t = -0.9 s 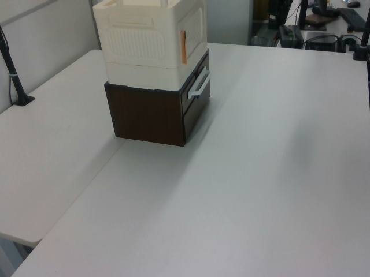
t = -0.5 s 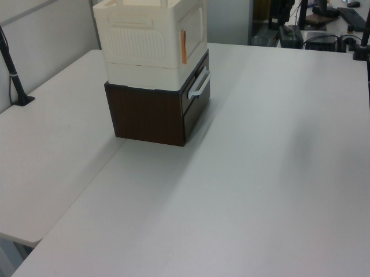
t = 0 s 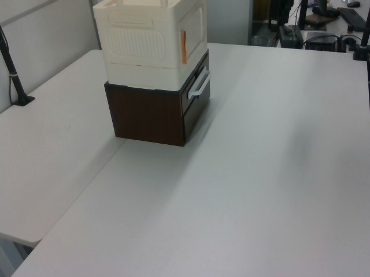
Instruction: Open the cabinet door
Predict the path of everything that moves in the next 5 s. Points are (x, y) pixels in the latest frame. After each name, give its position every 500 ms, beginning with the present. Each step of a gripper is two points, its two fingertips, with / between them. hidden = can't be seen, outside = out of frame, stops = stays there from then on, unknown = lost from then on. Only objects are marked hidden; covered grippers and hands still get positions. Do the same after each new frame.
cream cabinet door with orange handle: (193, 33) (193, 33) (193, 33) (193, 33) (193, 33) (192, 33) (192, 33) (197, 33) (213, 33) (229, 29) (237, 26)
gripper: (284, 24)/(275, 32) (256, 36)/(249, 46) (220, 39)/(214, 50) (202, 39)/(196, 50) (188, 48)/(182, 58) (184, 50)/(181, 55) (183, 51)/(182, 53) (197, 52)/(195, 54) (235, 38)/(229, 47) (282, 23)/(273, 32) (290, 22)/(282, 31)

